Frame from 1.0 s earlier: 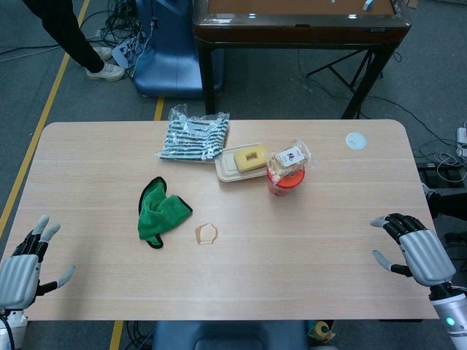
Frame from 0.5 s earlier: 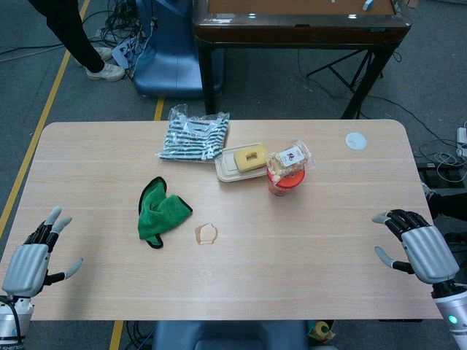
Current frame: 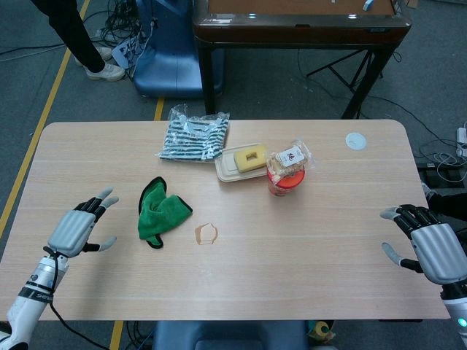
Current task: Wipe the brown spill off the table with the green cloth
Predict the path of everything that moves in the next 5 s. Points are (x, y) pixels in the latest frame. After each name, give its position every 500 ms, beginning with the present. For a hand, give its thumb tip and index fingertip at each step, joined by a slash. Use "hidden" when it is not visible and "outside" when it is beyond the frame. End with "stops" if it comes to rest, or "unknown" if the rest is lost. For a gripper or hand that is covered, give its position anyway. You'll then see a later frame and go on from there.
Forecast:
green cloth: (161, 212) (161, 212) (161, 212) (161, 212) (165, 217) (182, 229) (200, 240) (191, 231) (189, 229) (205, 245) (207, 246)
left robot hand: (115, 238)/(117, 198) (140, 226)/(144, 184) (154, 223)/(157, 184) (160, 224)/(162, 190) (166, 226)/(167, 200) (183, 238)/(186, 215) (202, 248)/(206, 226) (191, 234)/(194, 213) (189, 235)/(193, 214) (209, 257)/(216, 237) (206, 252)/(213, 232)
right robot hand: (383, 244)/(380, 214) (388, 245)/(385, 216) (392, 246)/(390, 217) (395, 246)/(393, 217) (396, 246)/(394, 217) (398, 247)/(396, 219) stops

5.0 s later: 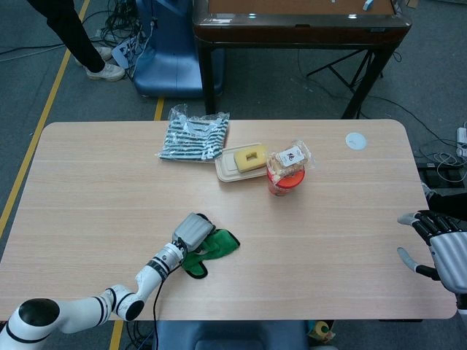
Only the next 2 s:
green cloth: (207, 246) (183, 219) (163, 202) stops
left robot hand: (206, 252)/(213, 232) (183, 220)/(185, 201) (162, 208)/(162, 185) (151, 205)/(150, 163) (112, 222)/(101, 177)
right robot hand: (399, 248)/(398, 219) (396, 247)/(396, 219) (392, 247)/(390, 219) (392, 248)/(389, 220) (382, 250)/(378, 223)

